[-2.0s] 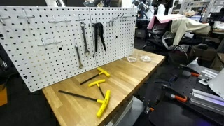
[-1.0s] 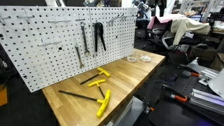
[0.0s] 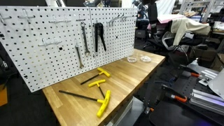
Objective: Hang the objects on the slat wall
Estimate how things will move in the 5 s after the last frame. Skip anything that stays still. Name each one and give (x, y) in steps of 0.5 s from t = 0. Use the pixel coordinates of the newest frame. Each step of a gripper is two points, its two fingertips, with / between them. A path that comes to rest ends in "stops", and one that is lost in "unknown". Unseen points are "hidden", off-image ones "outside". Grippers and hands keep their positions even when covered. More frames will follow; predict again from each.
gripper: (153, 29)/(154, 33) (153, 29)/(154, 32) (136, 37)/(139, 42) (111, 44)/(113, 52) (111, 44)/(112, 52) (108, 47)/(109, 56) (100, 50)/(97, 62) (100, 51)/(96, 63) (98, 56)/(94, 69) (96, 72)/(91, 86) (95, 78)/(91, 93)

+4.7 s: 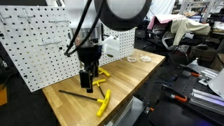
large yellow T-handle hex key: (92, 100) (92, 100) (92, 100) (92, 100) (92, 100) (92, 100) (92, 100) (91, 99) (89, 92) (88, 86) (87, 79)
gripper: (95, 77)/(90, 91) (95, 78)/(90, 93) (95, 79)/(91, 94) (95, 85)/(90, 100) (93, 92)/(88, 107) (94, 92)/(89, 108) (93, 95)/(89, 107) (92, 97)/(90, 102) (92, 99)/(91, 101) (92, 95)/(92, 97) (92, 76)/(93, 78)

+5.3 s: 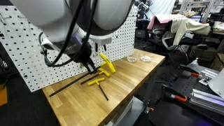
large yellow T-handle hex key: (88, 73) (89, 74) (89, 78) (80, 75) (71, 71) (59, 63) (36, 49) (31, 50) (23, 41) (16, 33) (13, 31)
gripper: (94, 71)/(94, 72) (94, 71)/(95, 73) (93, 74)/(95, 75) (69, 65)/(71, 66) (70, 67)/(72, 68) (62, 57)/(64, 57) (33, 43)/(36, 43) (31, 44)/(35, 44) (22, 36)/(25, 36) outside/(1, 16) outside/(3, 18)

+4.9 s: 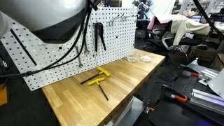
large yellow T-handle hex key: (12, 31) (15, 34) (29, 39) (30, 40) (23, 38) stops
gripper: outside/(3, 17) (4, 23)/(7, 22) (27, 30)/(30, 30) (27, 31)/(30, 31) (21, 32)/(23, 32) (14, 29)/(25, 28) outside/(25, 28) outside/(22, 43) outside/(28, 44) outside/(30, 44) (37, 43)/(60, 45)

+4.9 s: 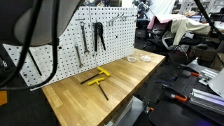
gripper: (31, 42)/(55, 44) (40, 50)/(62, 51) (39, 50)/(62, 50) (39, 53)/(62, 53) (55, 59)/(73, 55) (69, 61)/(85, 54) (69, 62)/(85, 54) (78, 61)/(93, 56) (80, 67)/(95, 61) (82, 77)/(97, 69) (90, 78)/(103, 69)

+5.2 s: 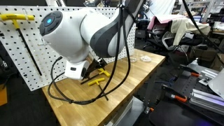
small yellow T-handle hex key: (99, 87) (99, 87) (99, 87) (99, 87) (99, 87) (99, 87) (99, 87) (98, 87) (98, 87) (96, 80) (96, 75)
gripper: (90, 78)/(103, 70) (90, 80)/(103, 71) (90, 89)/(103, 80) (91, 90)/(104, 81) (90, 90)/(104, 83) (91, 88)/(105, 83) (93, 88)/(105, 83) (94, 87)/(99, 86) (96, 86)/(98, 86) (95, 77)/(96, 76) (92, 71)/(94, 70)

